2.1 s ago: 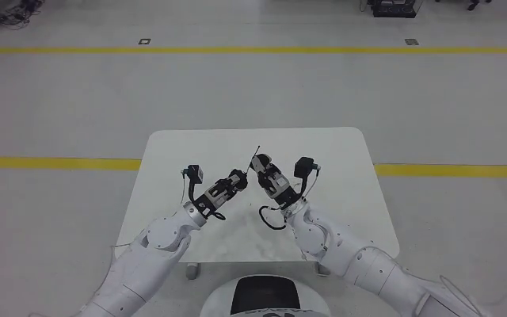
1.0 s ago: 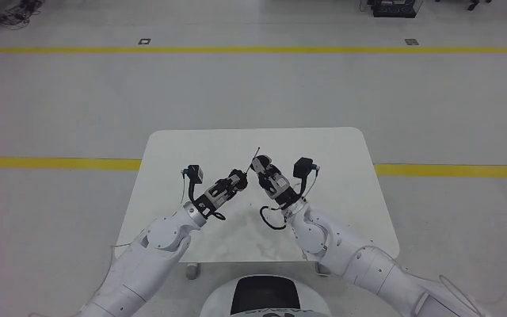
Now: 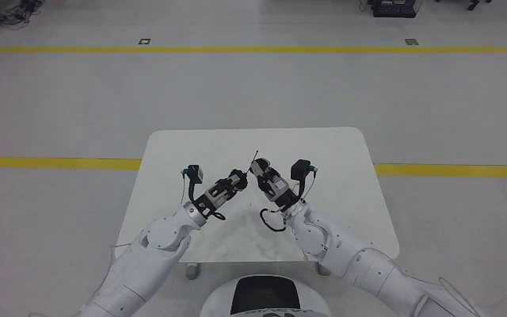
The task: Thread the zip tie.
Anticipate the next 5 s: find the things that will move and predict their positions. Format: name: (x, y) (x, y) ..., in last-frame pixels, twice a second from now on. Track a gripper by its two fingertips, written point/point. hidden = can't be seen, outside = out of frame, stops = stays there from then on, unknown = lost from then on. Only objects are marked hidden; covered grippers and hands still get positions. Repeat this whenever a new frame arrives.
black zip tie: (251, 165) (250, 166) (249, 167) (248, 169) (246, 172) (246, 172) (246, 172) (246, 172) (246, 173) (249, 176) (248, 177)
robot's right gripper: (252, 162)/(253, 162) (250, 163)/(250, 162) (250, 164)/(250, 164) (248, 165)/(253, 162) (252, 174)/(269, 162) (243, 179)/(258, 167) (270, 168)/(268, 175) (278, 181)/(265, 193) (280, 183)/(264, 197) (307, 187)/(278, 210) (301, 187)/(273, 214)

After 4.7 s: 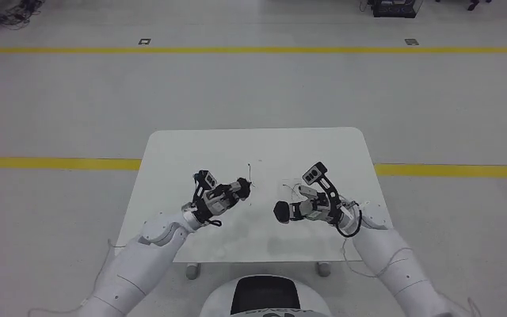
black zip tie: (250, 178) (247, 177) (244, 176) (243, 175) (241, 170) (237, 170) (239, 171) (246, 174) stops
robot's right gripper: (302, 188)/(274, 214) (304, 184)/(273, 214) (302, 180)/(271, 212) (302, 180)/(271, 212) (302, 180)/(271, 212) (301, 180)/(271, 212) (297, 175)/(268, 208) (296, 167)/(266, 200) (287, 169)/(260, 202) (265, 180)/(256, 192) (258, 182)/(254, 189)

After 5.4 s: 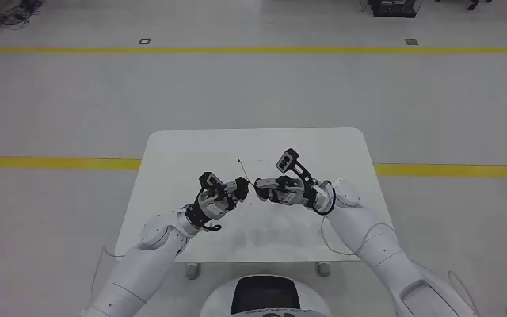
black zip tie: (246, 176) (247, 176) (248, 177) (250, 180) (250, 182) (251, 184) (252, 186) (252, 187) stops
robot's right gripper: (256, 184)/(254, 187) (254, 183)/(253, 186) (252, 184)/(252, 185) (253, 185)/(253, 186) (255, 187)/(255, 187) (255, 189)/(254, 189) (255, 190)/(255, 191) (256, 192)/(256, 192) stops

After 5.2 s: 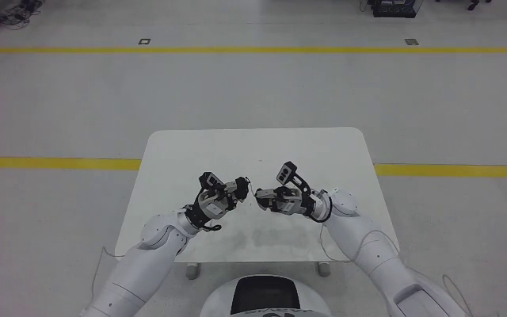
robot's right gripper: (255, 196)/(255, 196) (254, 196)/(254, 196) (253, 197)/(253, 197) (253, 197)/(253, 198) (252, 198)/(252, 198) (251, 199)/(251, 200) (250, 201)/(250, 201) (248, 203)/(248, 204) (258, 192)/(255, 200) (280, 175)/(265, 205) (304, 170)/(287, 194)

